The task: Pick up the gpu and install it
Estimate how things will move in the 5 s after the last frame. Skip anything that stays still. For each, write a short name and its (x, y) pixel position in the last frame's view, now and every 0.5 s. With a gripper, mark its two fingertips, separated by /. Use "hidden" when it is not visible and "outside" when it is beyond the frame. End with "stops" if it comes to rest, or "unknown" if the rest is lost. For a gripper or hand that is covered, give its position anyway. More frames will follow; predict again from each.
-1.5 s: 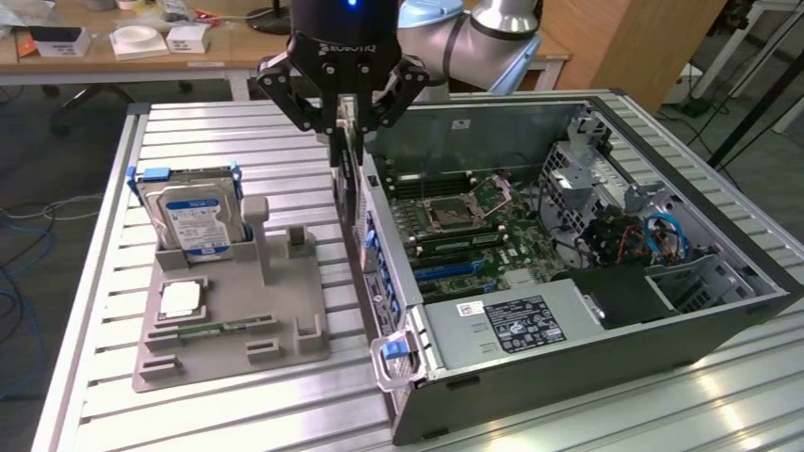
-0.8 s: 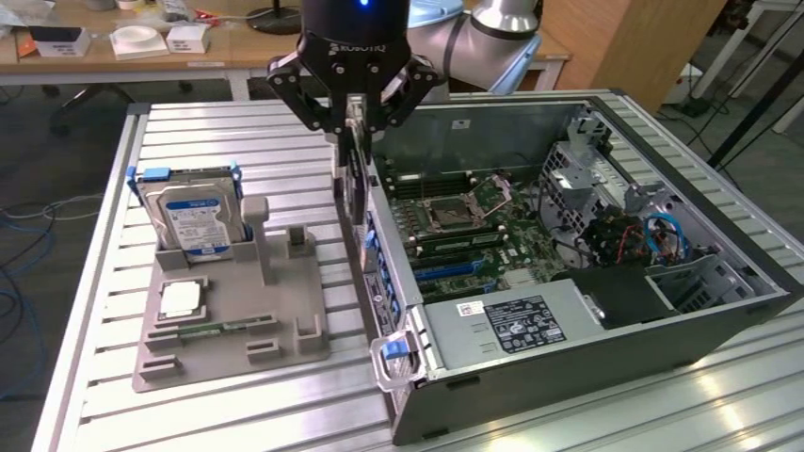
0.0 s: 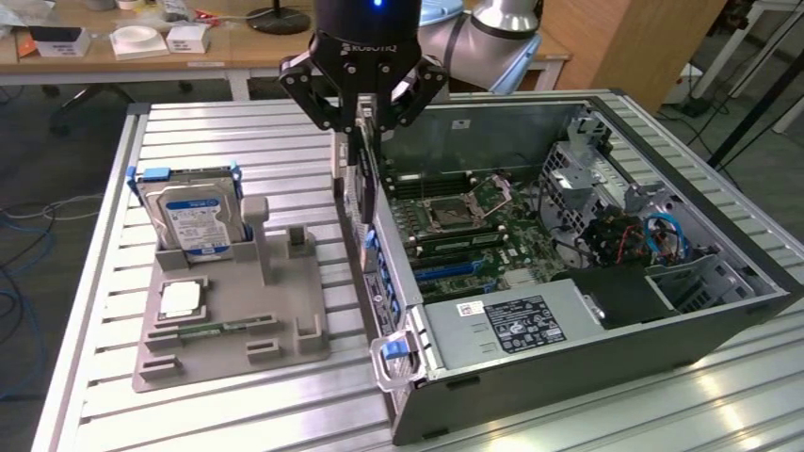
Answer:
graphics card: (364, 153) (370, 153) (376, 152) (381, 151) (386, 151) (392, 149) (397, 149) (403, 149) (408, 148) (415, 148) (422, 147)
gripper: (370, 160)/(353, 161) (375, 160)/(358, 161) (380, 160)/(363, 160) (386, 159)/(368, 160) (391, 159)/(374, 159) (396, 158)/(379, 159) (402, 158)/(385, 159) (407, 157)/(391, 158) (413, 157)/(397, 157) (419, 156)/(403, 157) (426, 155)/(410, 156)

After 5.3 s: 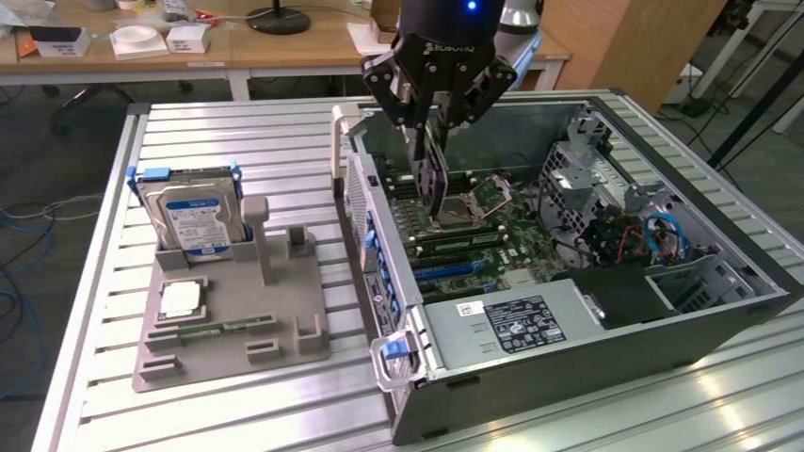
graphics card: (427, 147) (432, 146) (440, 146) (446, 144) (453, 144) (460, 143) (467, 143) (473, 142) (480, 142) stops
gripper: (430, 155)/(414, 156) (437, 154)/(421, 155) (443, 154)/(427, 155) (450, 153)/(434, 154) (457, 153)/(442, 153) (464, 152)/(449, 153) (472, 151)/(456, 152) (479, 151)/(464, 151) (486, 150)/(471, 151) (493, 149)/(479, 150) (499, 149)/(484, 150)

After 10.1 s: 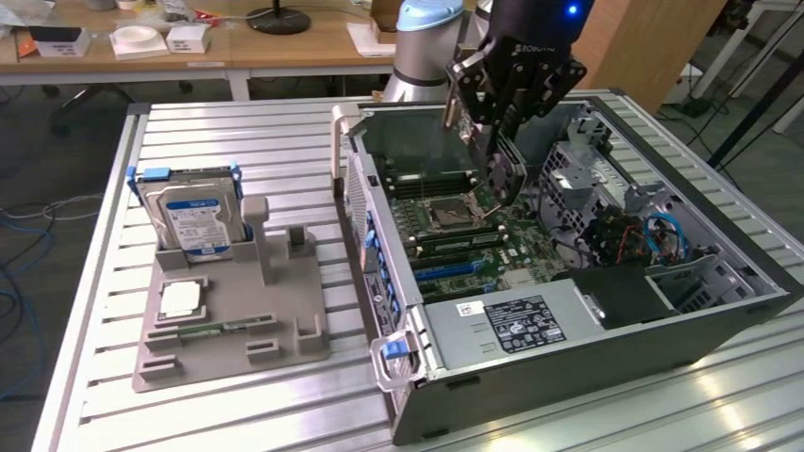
gripper: (498, 148)/(484, 150) (498, 148)/(484, 150) (498, 148)/(484, 150) (497, 148)/(484, 150) (497, 148)/(484, 150) (497, 147)/(484, 150) (503, 147)/(490, 150) (510, 146)/(497, 149) stops

